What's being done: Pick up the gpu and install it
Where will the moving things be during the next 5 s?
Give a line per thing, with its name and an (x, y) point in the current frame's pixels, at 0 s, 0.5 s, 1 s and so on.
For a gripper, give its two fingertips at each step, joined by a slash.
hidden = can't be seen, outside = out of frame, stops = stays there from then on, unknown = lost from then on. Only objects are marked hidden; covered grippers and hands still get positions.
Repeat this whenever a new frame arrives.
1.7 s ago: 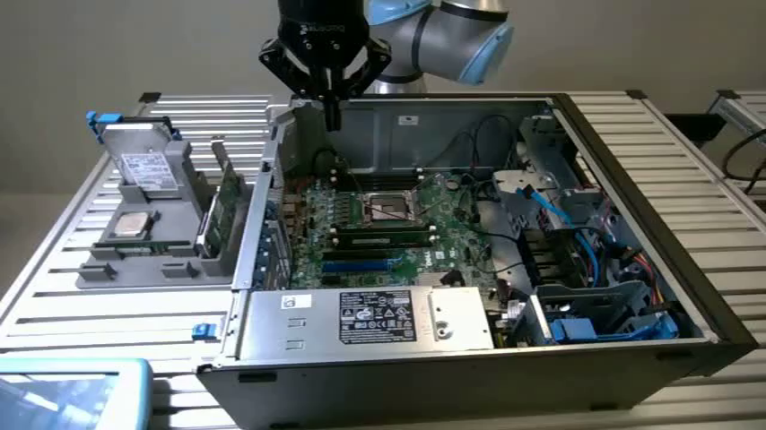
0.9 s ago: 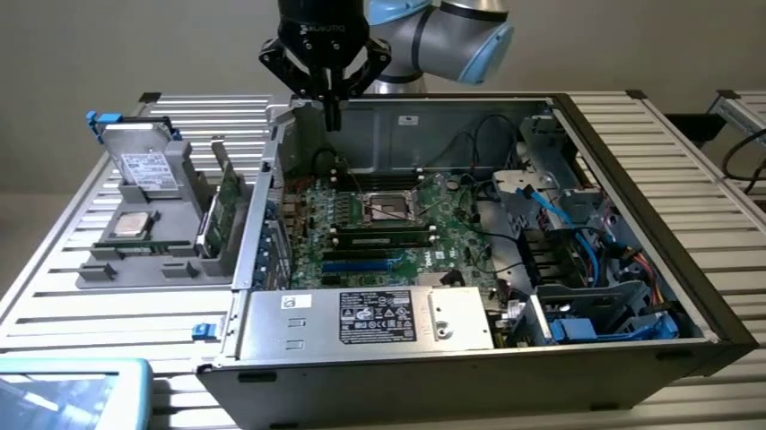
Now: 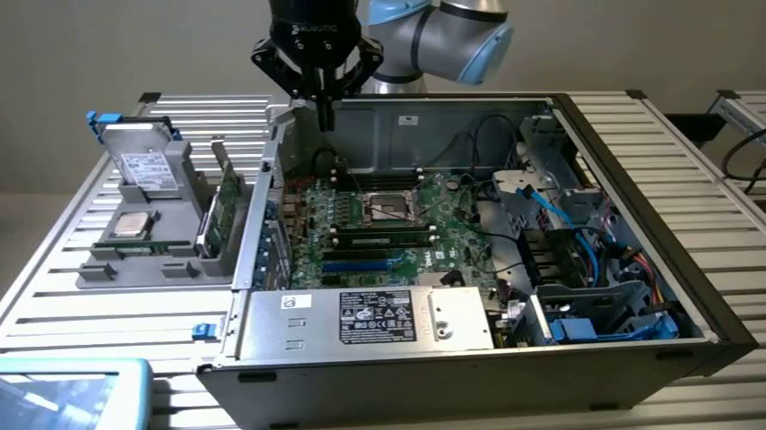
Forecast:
gripper: (326, 124)/(324, 124) (309, 124)/(308, 124) (289, 124)/(287, 124) (271, 125)/(270, 125) (255, 125)/(254, 125) (242, 125)/(240, 125) (231, 126)/(230, 126) (218, 128)/(217, 128) (210, 130)/(209, 130) (201, 132)/(199, 132) (193, 134)/(192, 134)

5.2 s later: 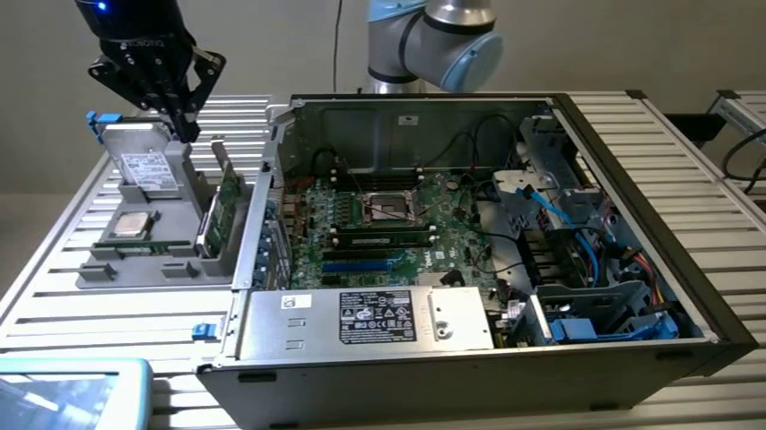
gripper: (190, 135)/(188, 135) (186, 137)/(184, 137) (186, 138)/(184, 138) (186, 139)/(184, 139) (186, 139)/(184, 139) (189, 139)/(181, 139) (196, 139)/(174, 138) (194, 141)/(170, 141) (194, 144)/(170, 144) (196, 149)/(171, 150) (200, 155)/(170, 155)

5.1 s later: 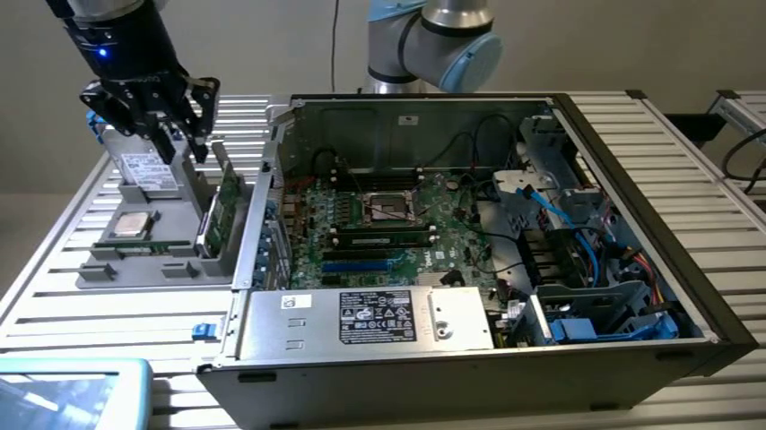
gripper: (201, 156)/(170, 156) (202, 161)/(172, 163) (204, 166)/(174, 169) (206, 171)/(177, 173) (209, 175)/(180, 176) (213, 180)/(180, 180) (215, 185)/(182, 185) (214, 190)/(180, 190) (216, 191)/(184, 191) (217, 194)/(185, 195) (218, 199)/(186, 199)

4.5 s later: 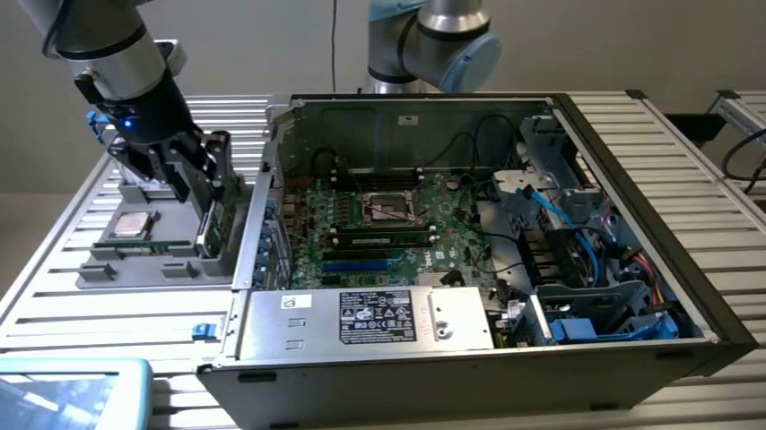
gripper: (217, 194)/(185, 195) (218, 199)/(186, 199) (220, 201)/(189, 202) (223, 202)/(192, 203) (225, 206)/(194, 207) (227, 210)/(197, 211) stops

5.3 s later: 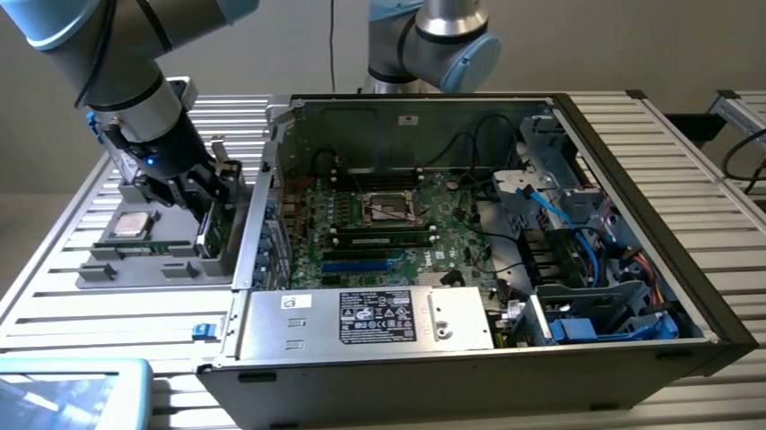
green graphics card: (220, 210) (220, 210) (219, 208) (215, 202) (211, 196) (203, 183) (196, 169) (189, 157) (184, 147) (178, 129) (177, 117)
gripper: (229, 214)/(203, 216) (223, 215)/(209, 216) (223, 215)/(210, 216) (218, 207)/(205, 208) (212, 196)/(199, 196) (205, 184)/(191, 184) (199, 171)/(185, 172) (193, 158)/(178, 159) (187, 145)/(172, 146) (182, 130)/(166, 131) (181, 114)/(165, 115)

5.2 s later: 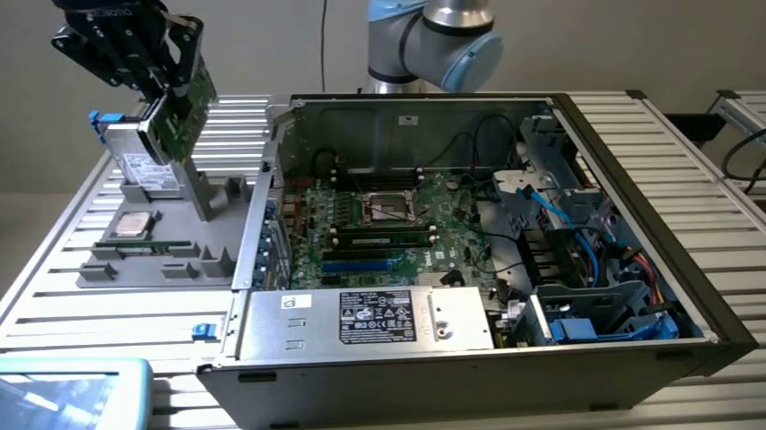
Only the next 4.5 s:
green graphics card: (178, 112) (186, 103) (201, 102) (221, 103) (239, 104) (258, 105) (279, 106) (301, 110) (322, 113) (342, 115)
gripper: (184, 109)/(167, 110) (189, 100)/(171, 100) (205, 97)/(188, 98) (227, 97)/(209, 97) (248, 96)/(230, 97) (270, 97)/(252, 97) (291, 97)/(273, 97) (312, 98)/(294, 98) (332, 101)/(314, 101) (351, 105)/(333, 105)

